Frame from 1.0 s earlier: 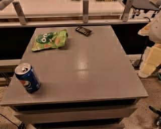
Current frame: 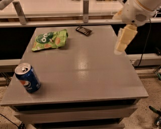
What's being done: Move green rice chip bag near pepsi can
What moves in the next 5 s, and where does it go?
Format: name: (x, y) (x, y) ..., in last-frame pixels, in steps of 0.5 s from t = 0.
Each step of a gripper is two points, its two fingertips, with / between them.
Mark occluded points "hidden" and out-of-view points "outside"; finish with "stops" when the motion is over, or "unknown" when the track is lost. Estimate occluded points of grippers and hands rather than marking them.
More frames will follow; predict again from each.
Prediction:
robot gripper: (117, 53)/(113, 18) (102, 51)/(97, 18) (102, 50)/(97, 18) (94, 49)/(88, 20) (86, 48)/(79, 21) (82, 49)/(75, 21) (81, 48)/(75, 21) (79, 46)/(72, 18) (76, 45)/(70, 17) (73, 44)/(67, 16) (69, 45)/(64, 18)

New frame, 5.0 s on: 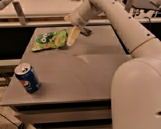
green rice chip bag: (50, 41) (50, 41) (50, 41) (50, 41) (48, 41) (48, 42) (50, 44) (52, 49) (54, 54) (57, 60) (56, 62)
robot gripper: (69, 45)/(64, 18) (67, 45)/(64, 21) (65, 46)/(63, 23) (62, 45)/(60, 30) (61, 45)/(59, 34) (61, 46)/(60, 35) (63, 46)/(61, 36) (64, 51)/(63, 40) (68, 57)/(65, 45) (71, 64)/(67, 48) (72, 68)/(66, 45)

